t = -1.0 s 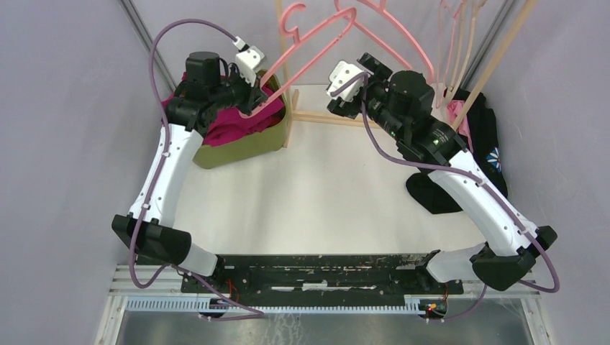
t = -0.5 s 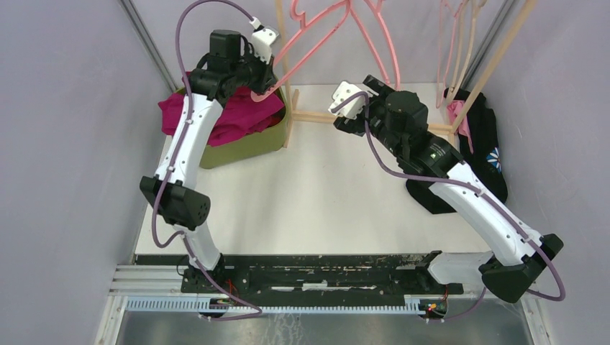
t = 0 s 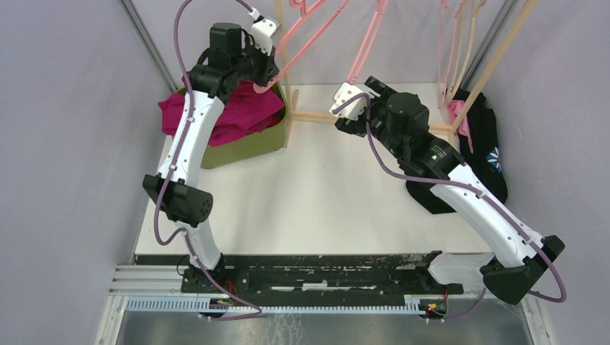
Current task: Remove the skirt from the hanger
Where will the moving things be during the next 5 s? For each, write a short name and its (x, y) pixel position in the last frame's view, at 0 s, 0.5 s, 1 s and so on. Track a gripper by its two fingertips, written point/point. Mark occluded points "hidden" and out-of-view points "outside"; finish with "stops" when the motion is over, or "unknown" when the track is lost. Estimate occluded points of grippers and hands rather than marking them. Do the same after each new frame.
pink plastic hanger: (301, 32) (299, 23) (305, 30) (307, 30) (305, 29) (302, 22) (305, 23) (309, 22) (321, 24) (333, 26) (335, 23)
robot's left gripper: (278, 70)/(278, 70) (279, 59)/(279, 60) (285, 66)/(285, 66) (287, 67)/(287, 67) (286, 65)/(286, 65) (285, 56)/(285, 56) (287, 59)/(288, 59) (292, 55)/(293, 55) (312, 59)/(312, 59) (321, 57)/(321, 58) (326, 49)/(327, 49)

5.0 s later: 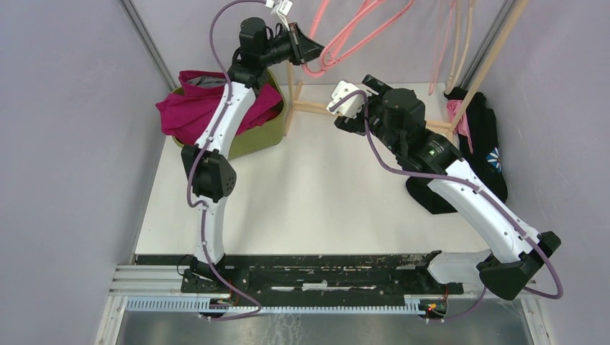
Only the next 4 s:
pink plastic hanger: (335, 23) (336, 22) (335, 21) (329, 24) (322, 21) (319, 23) (313, 26) stops
robot's left gripper: (326, 49)/(327, 49) (332, 45)/(332, 45) (334, 42)/(334, 43) (315, 55)/(321, 57) (297, 46)/(319, 57) (262, 30)/(291, 45) (228, 92)/(257, 99) (216, 120)/(245, 122) (217, 123)/(245, 125)
robot's right gripper: (351, 109)/(369, 83) (352, 108)/(369, 83) (356, 107)/(374, 82) (355, 108)/(373, 82) (355, 108)/(373, 82) (352, 109)/(373, 80) (344, 112)/(371, 87) (352, 132)/(379, 116) (361, 132)/(389, 120)

